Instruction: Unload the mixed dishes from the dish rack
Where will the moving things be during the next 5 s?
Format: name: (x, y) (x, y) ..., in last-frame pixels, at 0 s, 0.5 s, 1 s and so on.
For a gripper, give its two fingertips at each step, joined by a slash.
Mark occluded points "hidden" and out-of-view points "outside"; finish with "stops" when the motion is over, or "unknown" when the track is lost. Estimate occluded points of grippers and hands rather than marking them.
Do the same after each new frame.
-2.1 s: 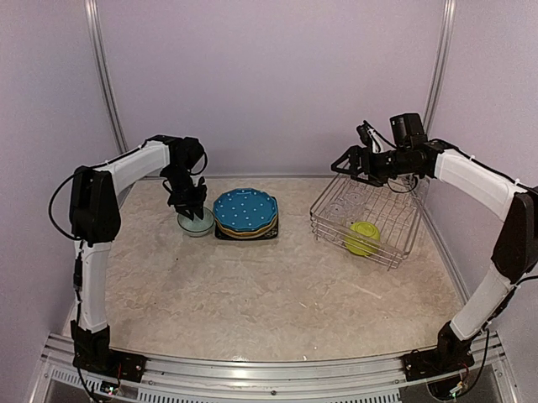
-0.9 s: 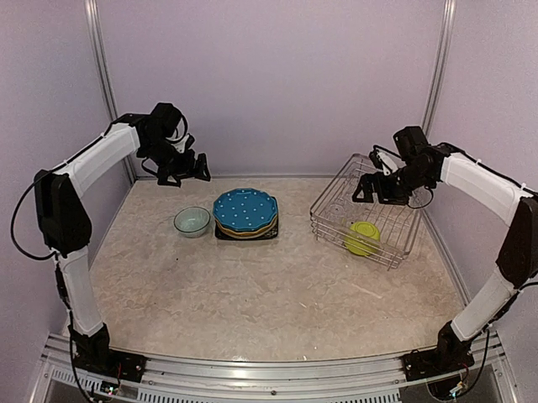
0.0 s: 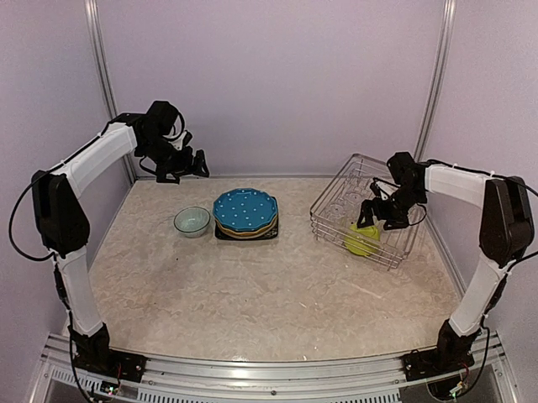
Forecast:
lime green bowl: (362, 238) (362, 238) (362, 238) (362, 238) (355, 236) (354, 231) (357, 217) (361, 197) (360, 171) (345, 156) (325, 148)
robot's left gripper: (181, 181)/(208, 176) (181, 181)/(208, 175) (180, 181)/(208, 175) (180, 183)/(208, 177) (180, 182)/(208, 176) (180, 182)/(208, 176) (184, 181)/(210, 174) (207, 150)/(228, 142) (275, 154)/(285, 142) (302, 165)/(304, 147) (304, 156)/(303, 140)
robot's right gripper: (359, 225)/(384, 228) (364, 218)/(385, 227) (361, 226)/(380, 237) (360, 228)/(377, 242) (360, 227)/(371, 238) (363, 225)/(372, 235) (369, 214)/(378, 223) (372, 190)/(380, 200) (373, 166)/(378, 178) (361, 152)/(364, 164) (340, 145)/(342, 158)

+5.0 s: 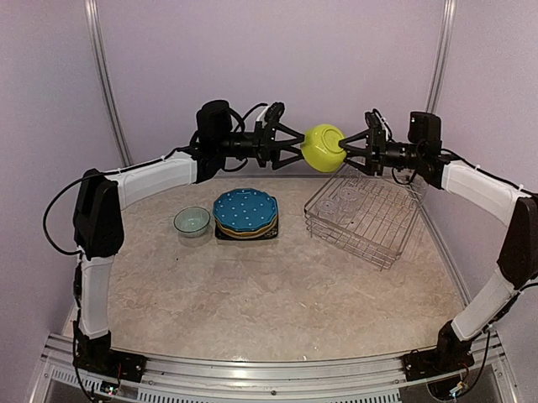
lime green bowl: (324, 148) (316, 147) (309, 152) (280, 142) (217, 164) (182, 193) (187, 208) (186, 216) stops
robot's left gripper: (304, 155)/(303, 140) (302, 141)/(301, 137) (298, 139)/(297, 137) (275, 130)/(274, 130) (222, 138)/(222, 138) (193, 185)/(194, 185) (201, 202)/(201, 203) (202, 213)/(202, 213) (199, 215)/(199, 215) (198, 216)/(206, 218) (195, 215)/(213, 219)
robot's right gripper: (339, 145)/(341, 158) (334, 145)/(332, 157) (333, 143)/(330, 163) (337, 154)/(341, 174) (337, 164)/(345, 181) (338, 163)/(348, 180) (338, 165)/(350, 182) stops

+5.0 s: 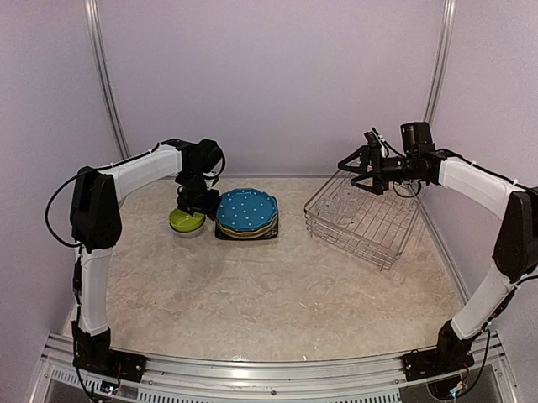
clear drinking glass: (348, 204) (348, 204) (348, 204) (348, 204) (348, 204) (348, 199) (351, 171) (353, 140) (332, 104) (307, 90) (285, 101)
robot's left gripper: (194, 215)/(214, 219) (188, 179)/(218, 181) (183, 165)/(213, 161) (185, 167)/(214, 162) (184, 170)/(214, 165) (184, 170)/(213, 165) (190, 166)/(219, 160) (207, 142)/(230, 136) (247, 114)/(258, 117) (261, 106)/(269, 116) (266, 103)/(270, 111)
robot's right gripper: (340, 166)/(352, 182) (345, 158)/(365, 168) (343, 178)/(368, 182) (338, 194)/(361, 194) (337, 203)/(359, 201) (337, 199)/(354, 197) (345, 184)/(362, 183) (350, 129)/(366, 133) (340, 89)/(345, 101) (315, 78)/(312, 92) (292, 89)/(288, 103)

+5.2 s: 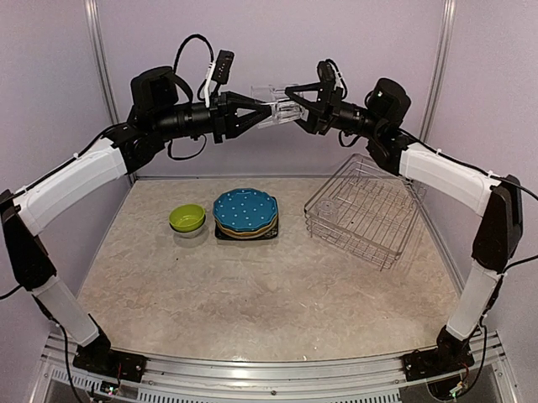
clear drinking glass: (277, 106) (274, 113) (206, 125) (144, 163) (133, 201) (142, 215) (149, 219) stops
robot's left gripper: (268, 107)/(270, 111) (266, 118)/(266, 118) (204, 122)/(204, 121) (150, 152)/(150, 151) (142, 189)/(142, 188) (151, 204)/(152, 203) (161, 210)/(161, 209) (157, 212)/(167, 205) (144, 185)/(170, 168) (140, 171)/(167, 153) (140, 171)/(168, 156)
robot's right gripper: (286, 93)/(281, 108) (283, 95)/(277, 116) (290, 116)/(297, 133) (296, 126)/(306, 139) (303, 136)/(319, 144) (313, 138)/(331, 146) (319, 138)/(336, 145) (322, 139)/(338, 147) (324, 148)/(342, 154) (314, 192)/(338, 189) (317, 206)/(341, 200)

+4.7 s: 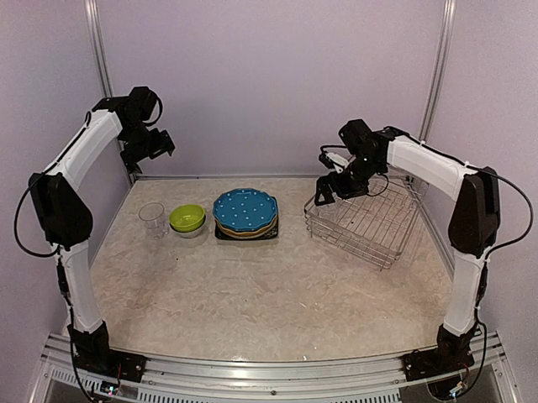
clear drinking glass: (326, 216) (326, 216) (327, 216) (328, 217) (330, 214) (336, 174) (316, 133) (301, 106) (281, 102) (267, 112) (244, 119)
robot's left gripper: (141, 171)/(169, 155) (140, 171)/(168, 156) (140, 170)/(169, 155) (152, 169)/(183, 159) (162, 179)/(193, 172) (170, 155)/(199, 145) (189, 126)/(210, 118) (218, 108)/(235, 119) (244, 111)/(254, 135) (255, 125)/(259, 135) (254, 131)/(254, 132)
robot's right gripper: (316, 203)/(341, 198) (317, 206)/(340, 200) (318, 214)/(338, 207) (320, 214)/(337, 207) (322, 211)/(339, 205) (331, 166)/(349, 164) (318, 121)/(329, 130) (309, 93)/(307, 110) (291, 88)/(283, 106) (276, 101)/(268, 121) (275, 106)/(266, 133)

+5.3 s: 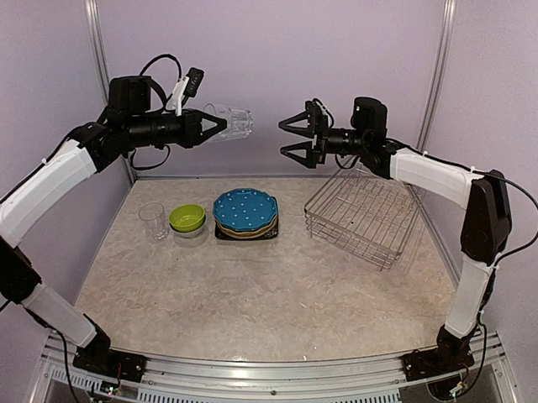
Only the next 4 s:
clear drinking glass: (228, 123) (170, 147) (114, 185) (114, 204) (121, 219) (124, 221) stops
robot's left gripper: (224, 124)/(225, 124) (168, 135)/(169, 134) (120, 173)/(120, 173) (117, 195)/(118, 195) (124, 207)/(125, 206) (127, 208)/(129, 207) (127, 211)/(128, 210) (131, 212)/(134, 211) (129, 209)/(136, 206)
robot's right gripper: (280, 126)/(281, 151) (285, 147)/(297, 164) (286, 151)/(299, 167) stops

